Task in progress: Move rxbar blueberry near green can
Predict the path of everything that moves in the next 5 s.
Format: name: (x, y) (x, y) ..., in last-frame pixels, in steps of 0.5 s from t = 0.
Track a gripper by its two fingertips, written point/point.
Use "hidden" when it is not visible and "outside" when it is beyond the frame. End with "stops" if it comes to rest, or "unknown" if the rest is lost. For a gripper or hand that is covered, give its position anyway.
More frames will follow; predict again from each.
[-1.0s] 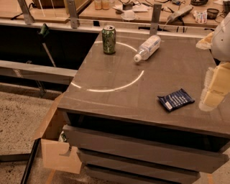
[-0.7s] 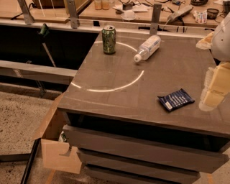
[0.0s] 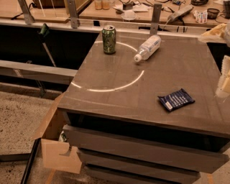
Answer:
dark blue RXBAR blueberry bar: (176, 100) (176, 100) (176, 100) (176, 100) (176, 100) (176, 100) (176, 100) (176, 99) (174, 95) (171, 92) (169, 88)
robot gripper with yellow fingers: (199, 39)/(219, 95) (195, 43)/(222, 95) (189, 50)/(217, 100) (183, 58)/(211, 106) (174, 67)/(204, 113) (167, 73)/(197, 116) (165, 79)/(191, 115) (166, 88)/(180, 108) (166, 88)/(174, 102) (166, 84)/(169, 96) (165, 79)/(163, 91)

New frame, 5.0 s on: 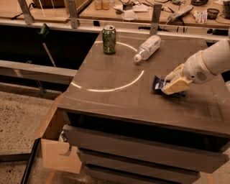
dark blue RXBAR blueberry bar: (169, 88) (167, 86) (163, 86) (143, 77) (127, 67) (121, 62) (116, 57) (120, 54) (124, 52) (126, 58) (126, 58)
robot gripper with yellow fingers: (165, 79)/(163, 91) (164, 79)/(161, 89) (160, 78)/(157, 88) (141, 72)/(137, 80) (124, 64)/(122, 69) (118, 59)/(115, 64) (113, 54)/(110, 58) (117, 51)/(114, 56) (121, 49)/(118, 54) (123, 46)/(115, 60) (125, 41)/(114, 59)

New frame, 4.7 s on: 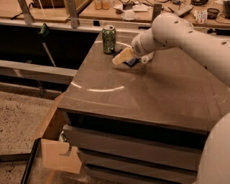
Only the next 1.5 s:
robot gripper with yellow fingers: (125, 44)/(114, 62) (125, 40)/(114, 58) (132, 36)/(120, 52) (139, 33)/(127, 49)

